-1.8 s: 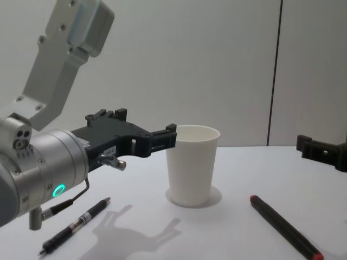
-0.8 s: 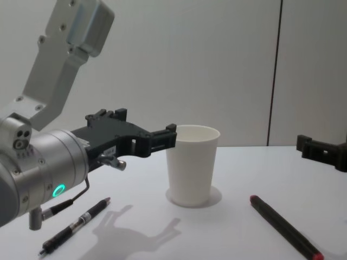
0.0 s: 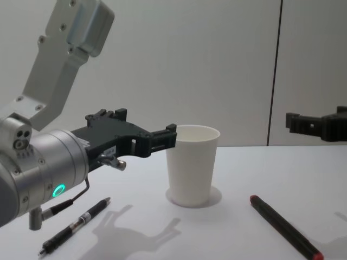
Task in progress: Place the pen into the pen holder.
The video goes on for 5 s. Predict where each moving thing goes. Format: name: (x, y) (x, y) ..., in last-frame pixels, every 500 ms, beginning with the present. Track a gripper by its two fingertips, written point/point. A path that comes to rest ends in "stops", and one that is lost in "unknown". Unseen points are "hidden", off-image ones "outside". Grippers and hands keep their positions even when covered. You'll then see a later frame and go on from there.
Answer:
black marker with red ends: (286, 228) (286, 228) (286, 228) (286, 228) (286, 228) (286, 228) (286, 228) (285, 226) (284, 223) (282, 192) (275, 155)
right gripper: (291, 120)/(342, 114) (290, 132)/(338, 127) (273, 158)/(323, 151) (255, 177)/(302, 169) (248, 188)/(293, 180) (246, 193)/(284, 186) (250, 199)/(271, 193) (252, 198)/(265, 193) (253, 196)/(262, 191) (251, 163)/(260, 159) (245, 125)/(256, 121)

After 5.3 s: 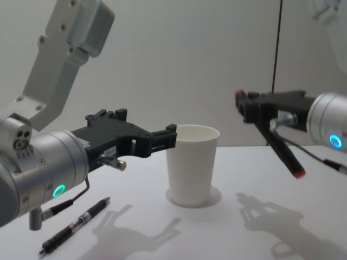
black marker with red ends: (270, 134) (252, 92) (233, 73) (213, 61) (194, 69) (177, 93) (185, 140) (180, 156) stops
right gripper: (240, 103)/(252, 99) (223, 59)/(236, 54) (205, 39)/(218, 33) (187, 28)/(199, 21) (169, 32)/(181, 25) (153, 50)/(166, 44) (142, 57)/(167, 45) (138, 57)/(173, 41) (150, 46)/(187, 30) (180, 37)/(223, 23) (224, 43)/(273, 32)

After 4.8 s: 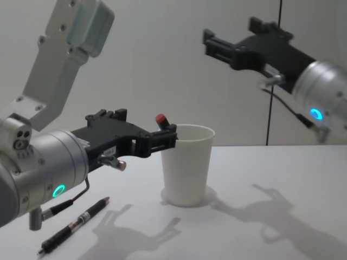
left gripper: (123, 115)/(172, 132) (123, 115)/(172, 132) (123, 115)/(172, 132) (117, 118)/(166, 135) (97, 129)/(144, 146) (74, 148)/(119, 163) (69, 168)/(112, 185) (65, 189)/(106, 206) (63, 205)/(98, 220) (65, 214)/(90, 226) (68, 222)/(82, 230)
right gripper: (208, 37)/(254, 25) (256, 55)/(309, 45) (282, 68)/(339, 60) (289, 72)/(345, 63) (291, 73)/(346, 64) stops

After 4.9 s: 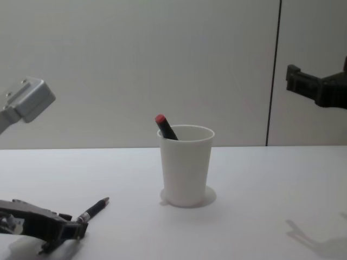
black ballpoint pen: (75, 226) (75, 227) (78, 210) (86, 155) (97, 93) (116, 54) (146, 42) (173, 46) (183, 52) (186, 54) (187, 54)
left gripper: (67, 222)/(83, 230) (69, 224)/(77, 228) (72, 205)/(80, 209) (78, 152)/(87, 155) (85, 92)/(97, 93) (103, 55)/(115, 55) (132, 45)/(143, 47) (156, 50)/(166, 54) (165, 55)/(174, 61) (168, 58)/(177, 64) (168, 58)/(178, 65)
right gripper: (292, 73)/(346, 64) (292, 73)/(346, 64) (292, 73)/(346, 64) (292, 73)/(346, 64) (292, 73)/(346, 64) (292, 73)/(346, 64) (292, 73)/(346, 64) (292, 73)/(346, 64) (290, 73)/(346, 64) (276, 71)/(332, 62) (254, 63)/(305, 58)

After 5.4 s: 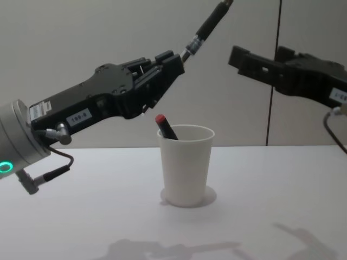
black ballpoint pen: (187, 54) (187, 54) (187, 54) (186, 54) (184, 54) (182, 54) (179, 53) (177, 51) (185, 49) (204, 47) (229, 42)
left gripper: (169, 58)/(178, 65) (169, 58)/(178, 65) (169, 58)/(178, 65) (169, 58)/(178, 65) (169, 58)/(179, 65) (169, 58)/(179, 65) (168, 58)/(182, 67) (165, 56)/(189, 71) (161, 54)/(192, 73) stops
right gripper: (236, 56)/(281, 55) (217, 32)/(255, 45) (209, 10)/(236, 38) (195, 9)/(215, 37) (184, 20)/(199, 39) (172, 30)/(183, 41) (164, 35)/(173, 41) (164, 32)/(173, 39) (172, 30)/(181, 37) (191, 27)/(199, 34) (216, 22)/(223, 28)

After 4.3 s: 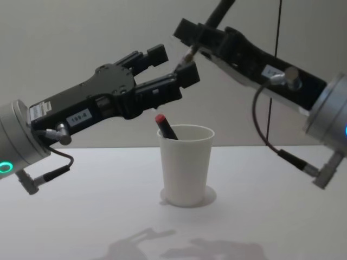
black ballpoint pen: (194, 49) (219, 44) (244, 39) (238, 33) (220, 38) (212, 47) (209, 55) (206, 76) (200, 118) (194, 160) (194, 160)
right gripper: (181, 29)/(189, 37) (206, 24)/(214, 30) (231, 19)/(238, 24) (225, 17)/(234, 18) (205, 29)/(215, 28) (196, 44)/(207, 41) (195, 53)/(206, 50) (192, 59)/(209, 55) (187, 62)/(217, 55) (181, 65)/(224, 56) (182, 61)/(226, 53)

